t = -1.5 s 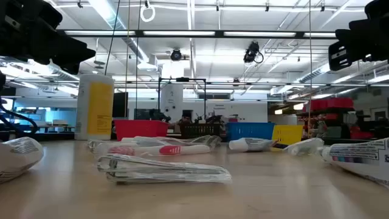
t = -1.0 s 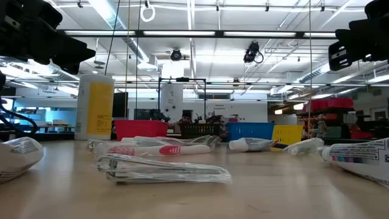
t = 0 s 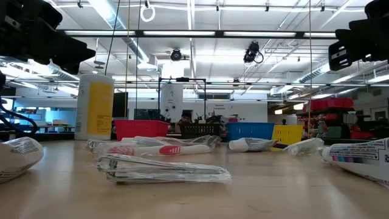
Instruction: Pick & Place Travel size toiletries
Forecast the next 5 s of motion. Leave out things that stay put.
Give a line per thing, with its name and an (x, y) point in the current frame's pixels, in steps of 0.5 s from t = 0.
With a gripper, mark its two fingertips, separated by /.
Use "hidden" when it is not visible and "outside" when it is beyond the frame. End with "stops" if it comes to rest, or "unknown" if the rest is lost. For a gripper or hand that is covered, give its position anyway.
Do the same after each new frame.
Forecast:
robot's left gripper: (95, 53)/(87, 47) (95, 53)/(87, 47) (95, 53)/(87, 47) (95, 53)/(87, 47) (95, 53)/(87, 47) (95, 53)/(87, 47) (95, 53)/(87, 47) (96, 49)/(88, 42) (97, 48)/(90, 42) (100, 38)/(94, 30) (104, 46)/(101, 39)

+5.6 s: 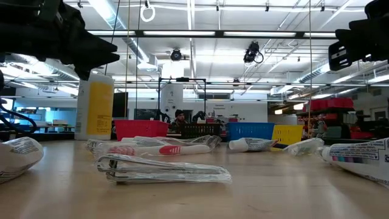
robot's left gripper: (120, 56)/(118, 49) (128, 57)/(127, 50) (128, 60)/(126, 52) (128, 62)/(127, 54) (128, 62)/(127, 54) (128, 62)/(127, 54) (126, 71)/(125, 63) (130, 59)/(130, 50) (124, 67)/(124, 60) (94, 72)/(96, 60) (4, 100)/(14, 93)
robot's right gripper: (350, 27)/(337, 34) (350, 27)/(337, 34) (350, 27)/(337, 34) (350, 27)/(337, 34) (350, 27)/(337, 34) (350, 27)/(337, 34) (347, 29)/(335, 35) outside (312, 41)/(314, 46) (307, 39)/(309, 43) (298, 52)/(298, 62)

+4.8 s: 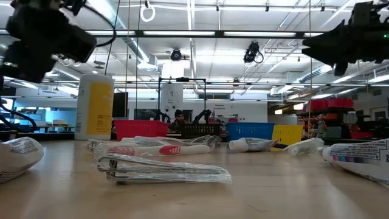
wrapped blue and white toothbrush: hidden hidden (4, 139) (4, 137) (4, 137) (15, 137) (85, 99) (134, 86) (143, 100) (143, 119) (139, 126)
red plastic basket: (141, 131) (141, 131) (141, 131) (141, 131) (141, 131) (141, 131) (141, 131) (141, 131) (141, 131) (134, 131) (129, 131)
robot's left gripper: (36, 80)/(43, 67) outside outside outside outside outside (106, 87)/(106, 87) (152, 75)/(153, 75) (155, 88)/(155, 88) (153, 115)/(153, 114) (149, 123)/(151, 123)
robot's right gripper: (302, 44)/(302, 52) (295, 55)/(295, 65) (293, 56)/(292, 67) (292, 55)/(292, 66) (292, 55)/(292, 65) (292, 55)/(292, 65) (292, 56)/(292, 66) (293, 55)/(292, 64) (292, 48)/(292, 53) (291, 52)/(292, 55) (289, 56)/(291, 59)

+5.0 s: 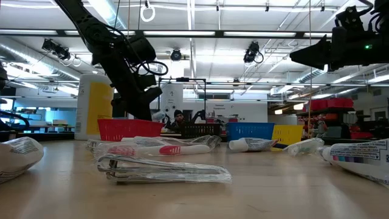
wrapped metal nail clipper: (109, 146) (109, 146) (109, 146) (109, 146) (109, 146) (109, 146) (109, 146) (109, 146) (109, 146) (108, 145) (135, 116)
robot's left gripper: (149, 123)/(151, 123) (151, 111)/(155, 110) (156, 81)/(160, 77) (170, 61)/(173, 55) (181, 44)/(182, 39) (161, 68)/(162, 60) (132, 113)/(134, 105) (117, 132)/(122, 130) (115, 140)/(120, 139) (109, 155)/(112, 156) (137, 120)/(139, 120)
robot's right gripper: (289, 56)/(291, 59) (285, 62)/(287, 66) (281, 64)/(281, 69) (277, 68)/(279, 73) (277, 71)/(278, 76) (276, 74)/(278, 78) (277, 77)/(278, 81) (288, 74)/(281, 83) (289, 89)/(282, 98) stops

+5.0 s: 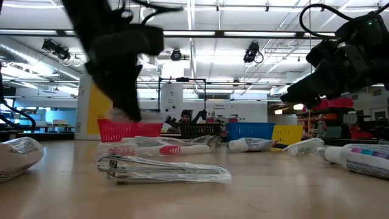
wrapped metal nail clipper: (135, 116) (186, 87) (197, 100) (196, 124) (195, 132) hidden hidden hidden hidden hidden hidden
robot's left gripper: (137, 120)/(139, 120) (197, 81)/(200, 81) (200, 92)/(202, 91) (197, 127)/(200, 127) (194, 132)/(199, 133) (200, 105)/(203, 104) (185, 62)/(188, 60) (146, 85)/(148, 84) (155, 96)/(157, 96) (169, 90)/(171, 87) (169, 91)/(171, 89)
robot's right gripper: (287, 90)/(281, 99) (286, 85)/(279, 94) (283, 87)/(278, 94) (280, 82)/(276, 89) (282, 86)/(278, 93) (286, 88)/(280, 96) (287, 76)/(279, 87) (271, 72)/(263, 81) (271, 116)/(261, 115) (273, 144)/(262, 135) (269, 143)/(267, 141)

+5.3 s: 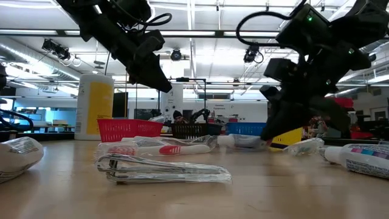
white toothpaste tube with red end: (244, 142) (230, 122) (242, 115) (246, 124) (246, 128) (245, 129) (244, 130) (243, 130) hidden hidden hidden
robot's right gripper: (264, 138)/(263, 138) (248, 115)/(248, 115) (254, 103)/(254, 103) (255, 122)/(255, 122) (255, 124)/(255, 121) (248, 117)/(249, 113) (249, 132)/(249, 129) (243, 115)/(245, 113) (246, 135)/(247, 131) (242, 121)/(242, 118) (250, 120)/(247, 120)

